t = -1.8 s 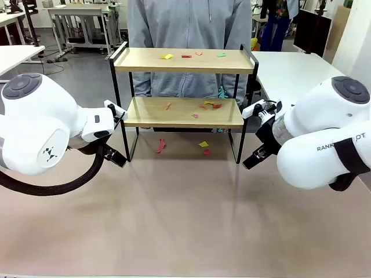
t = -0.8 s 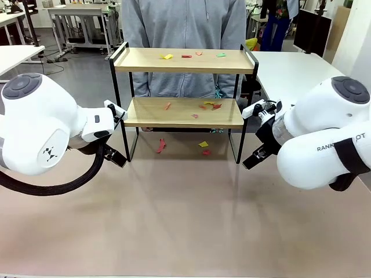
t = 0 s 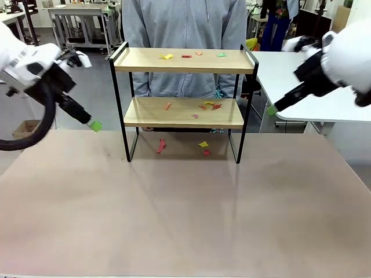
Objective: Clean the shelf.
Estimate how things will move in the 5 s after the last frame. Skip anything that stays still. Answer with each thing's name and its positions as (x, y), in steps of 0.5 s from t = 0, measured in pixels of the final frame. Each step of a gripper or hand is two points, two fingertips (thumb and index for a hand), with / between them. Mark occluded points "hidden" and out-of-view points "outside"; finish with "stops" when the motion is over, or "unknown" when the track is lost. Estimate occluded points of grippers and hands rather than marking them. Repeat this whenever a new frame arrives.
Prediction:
turquoise microfiber duster: (219, 111) (219, 111) (220, 111) (220, 111) (220, 111) (220, 111) (219, 111) (219, 111) (238, 99) (269, 80) (269, 82)
robot's left gripper: (99, 130)/(91, 120) (68, 135)/(74, 123) (69, 135)/(75, 123) (67, 124)/(73, 112) (49, 102)/(57, 89) (46, 105)/(56, 92) (45, 108)/(56, 95) stops
robot's right gripper: (285, 103)/(269, 112) (306, 96)/(300, 106) (305, 95)/(299, 105) (314, 91)/(309, 100) (325, 80)/(324, 89) (329, 92)/(331, 101) stops

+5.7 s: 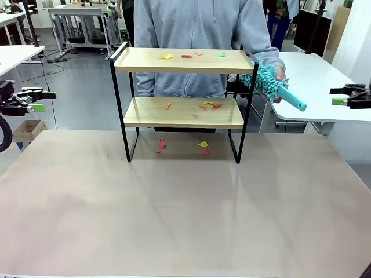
robot's right gripper: (330, 92)/(332, 101) (354, 51)/(351, 57) (341, 43)/(329, 49) (335, 49)/(323, 53) (330, 48)/(316, 51) (318, 75)/(296, 78) (304, 95)/(281, 100) (303, 96)/(280, 101) (293, 107)/(274, 111) (287, 108)/(285, 109) (290, 107)/(286, 107)

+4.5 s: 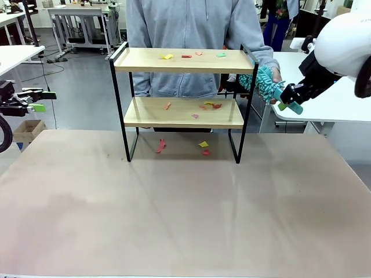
turquoise microfiber duster: (267, 86) (267, 87) (271, 88) (271, 89) (272, 90) (272, 91) (301, 102) (320, 129) (318, 163) (312, 182) (312, 182)
hand on the left: (151, 122)/(148, 128) (151, 122)/(148, 128) (151, 122)/(148, 128) (151, 122)/(148, 128) (151, 123)/(149, 128) (152, 123)/(149, 129) (152, 123)/(149, 129) (152, 123)/(149, 129) (151, 123)/(149, 129) (152, 123)/(149, 129) (158, 124)/(155, 130)
hand on the right: (278, 83)/(272, 103) (276, 82)/(271, 103) (288, 102)/(275, 109) outside outside outside outside outside outside outside outside
robot's right gripper: (287, 108)/(285, 109) (290, 107)/(286, 107) (295, 107)/(292, 107) (297, 109)/(293, 109) (297, 109)/(293, 109) (297, 109)/(293, 109) (336, 113)/(332, 113) outside outside outside outside

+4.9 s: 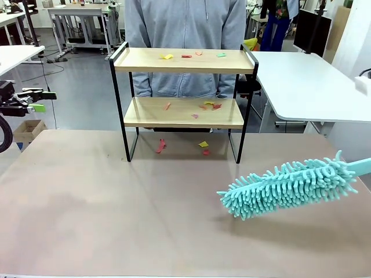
turquoise microfiber duster: (312, 182) (312, 182) (312, 182) (300, 179) (272, 171) (243, 164) (221, 165) (201, 169) (181, 170) (164, 164) (154, 161)
hand on the left: (154, 123)/(151, 129) (175, 127)/(173, 134) (184, 129)/(181, 138) (184, 128)/(181, 136) (182, 126)/(179, 133) (180, 123)/(177, 130) outside outside outside outside (155, 123)/(152, 129)
robot's right gripper: outside outside outside outside outside (316, 167)/(315, 168) (265, 171)/(262, 171) (267, 171)/(264, 172) (216, 184)/(212, 185) (180, 184)/(175, 184) (165, 184)/(160, 183)

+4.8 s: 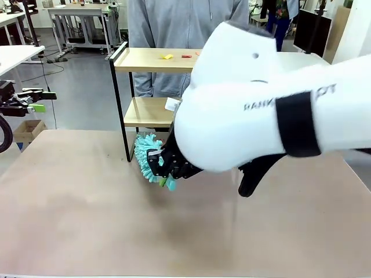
turquoise microfiber duster: (154, 161) (155, 160) (153, 155) (150, 150) (148, 149) (147, 150) (147, 152) (154, 153) (162, 154) (189, 154) (213, 152)
robot's right gripper: (167, 185)/(162, 184) (165, 184)/(160, 183) (160, 181)/(155, 180) (149, 176)/(144, 175) (138, 173)/(134, 172) (134, 171)/(130, 170) (137, 179)/(133, 178) (137, 180)/(133, 179) (148, 182)/(144, 182) (177, 183)/(173, 182) (207, 183)/(203, 182)

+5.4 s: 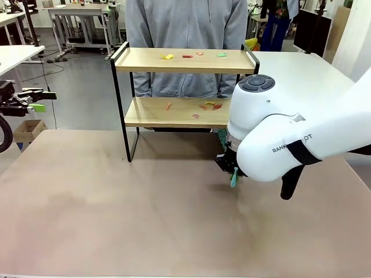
turquoise microfiber duster: (231, 150) (230, 149) (228, 145) (224, 147) (224, 149) (228, 153) (232, 157) (284, 165) (289, 173) stops
robot's right gripper: (235, 181)/(231, 180) (234, 179)/(230, 178) (231, 171)/(228, 170) (236, 170)/(232, 169) (239, 169)/(235, 168) (243, 179)/(240, 179) (282, 179)/(281, 180) (352, 183)/(351, 184) (365, 188)/(365, 190) stops

